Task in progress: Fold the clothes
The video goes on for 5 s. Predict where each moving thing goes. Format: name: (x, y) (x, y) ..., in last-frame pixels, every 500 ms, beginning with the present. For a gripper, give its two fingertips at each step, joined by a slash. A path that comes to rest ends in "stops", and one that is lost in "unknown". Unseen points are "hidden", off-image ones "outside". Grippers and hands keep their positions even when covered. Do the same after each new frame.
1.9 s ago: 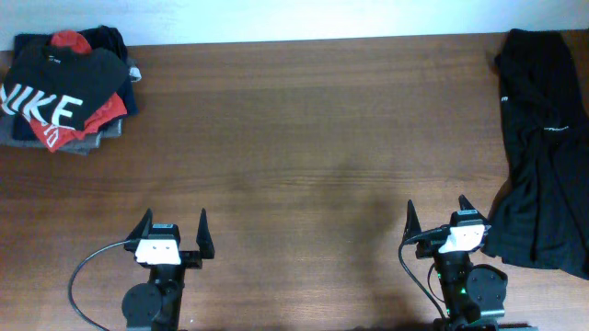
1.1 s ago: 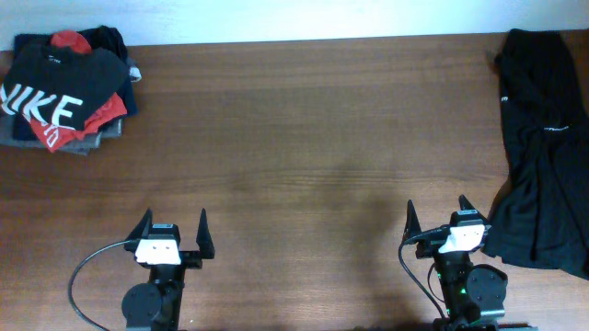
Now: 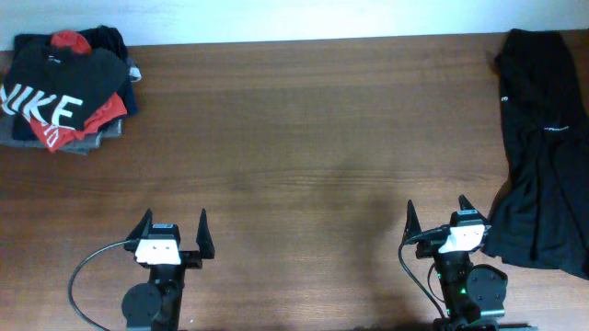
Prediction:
robot's right gripper: (412, 202)/(461, 197) (408, 202)/(454, 197) (402, 201)/(432, 199) (428, 174)/(474, 169) (492, 77)/(543, 96) (536, 84)/(580, 106) (541, 102)/(587, 116) (524, 111)/(569, 114) (523, 110)/(565, 114) (537, 112)/(547, 114) (515, 101)/(515, 101)

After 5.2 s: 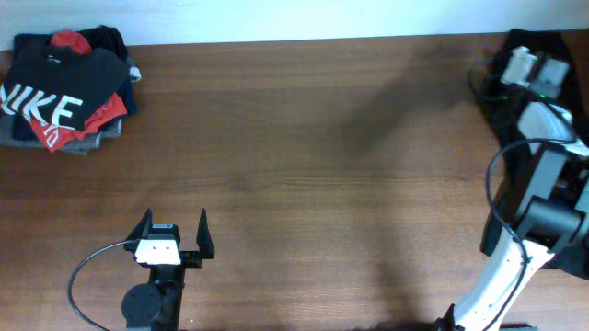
black T-shirt with small white logo: (543, 157) (486, 147) (399, 150) (337, 168) (323, 171) stops
robot's right gripper: (476, 84)/(476, 84) (380, 89)/(380, 89) (283, 124)/(283, 124) (216, 183)/(216, 183) (209, 176)/(227, 174) (269, 104)/(297, 100) (315, 123)/(339, 114) (312, 136)/(336, 123) (312, 146)/(334, 130) (317, 133)/(342, 110) (302, 142)/(326, 118)

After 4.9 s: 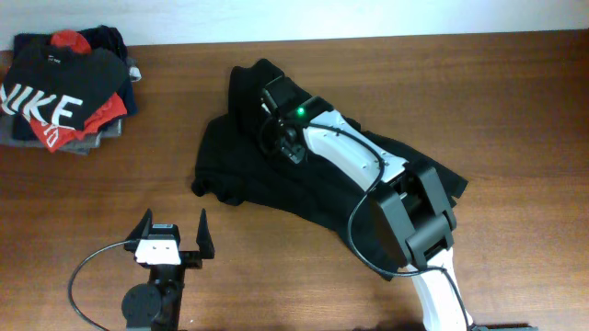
robot's right gripper: (299, 144)/(323, 119) (315, 137)/(337, 121) (311, 144)/(331, 129) (312, 151)/(331, 136) (321, 143)/(328, 138) (320, 123)/(322, 122) (318, 140)/(331, 130) (319, 149)/(332, 139) (322, 138)/(322, 138) (328, 87)/(328, 87) (378, 44)/(402, 39)

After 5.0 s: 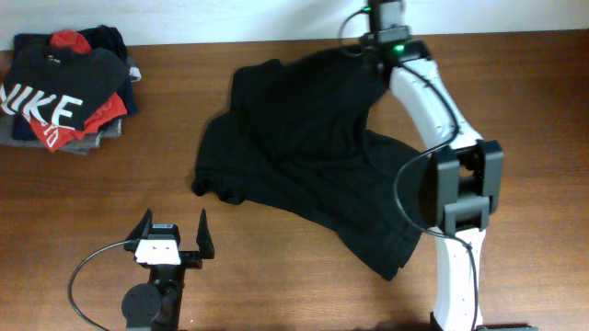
robot's right gripper: (378, 44)/(402, 39) (384, 68)/(426, 62) (399, 83)/(450, 82) (433, 116)/(489, 134) (395, 179)/(447, 199) (378, 229)/(418, 258) (374, 242)/(413, 269) (366, 256)/(403, 281) (370, 262)/(388, 274) (407, 274)/(410, 276) (420, 243)/(421, 244)

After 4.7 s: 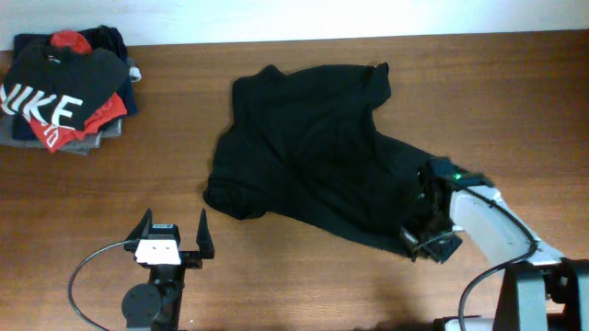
black T-shirt with small white logo: (324, 159) (324, 158) (323, 158) (323, 157) (323, 157) (323, 157) (323, 157) (323, 157) (324, 153) (326, 147) (328, 141)
robot's left gripper: (152, 212)/(201, 212) (152, 212)/(201, 212) (151, 210)/(201, 210) (181, 209)/(225, 216) (190, 169)/(232, 174) (190, 195)/(226, 176) (186, 201)/(222, 182) (191, 199)/(223, 182) (206, 193)/(214, 189) (205, 178)/(205, 178) (180, 135)/(180, 135)
robot's right gripper: (416, 254)/(416, 254) (420, 242)/(420, 242) (419, 240)/(420, 241) (417, 234)/(420, 236) (416, 233)/(418, 236) (415, 233)/(418, 236) (415, 233)/(418, 236) (415, 233)/(418, 236) (415, 233)/(418, 236) (417, 237)/(418, 238) (444, 180)/(444, 181)

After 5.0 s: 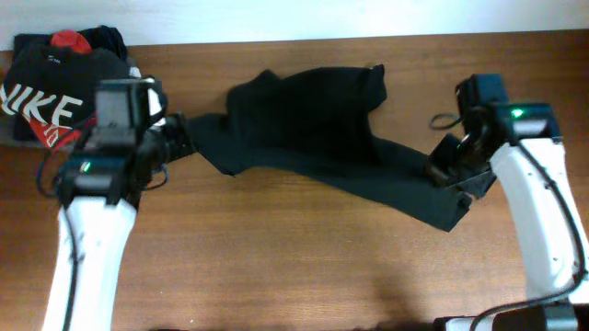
black T-shirt with small white logo: (328, 141) (301, 167) (279, 181) (280, 141) (281, 102) (285, 105) stops
robot's left gripper: (180, 135)/(180, 135) (136, 142)/(136, 142) (137, 111)/(137, 111) (156, 9)/(156, 9) (132, 68)/(136, 67) (153, 134)/(196, 123) (203, 143)/(208, 143) (223, 146)/(223, 146) (229, 153)/(229, 153) (228, 159)/(228, 159) (228, 161)/(228, 161)
robot's right gripper: (444, 180)/(444, 181) (442, 133)/(443, 133) (439, 101)/(440, 101) outside (452, 62)/(453, 62) (433, 106)/(451, 116) (429, 131)/(433, 133) (415, 134)/(415, 134) (406, 135)/(406, 135) (398, 143)/(398, 144) (402, 155)/(402, 155)

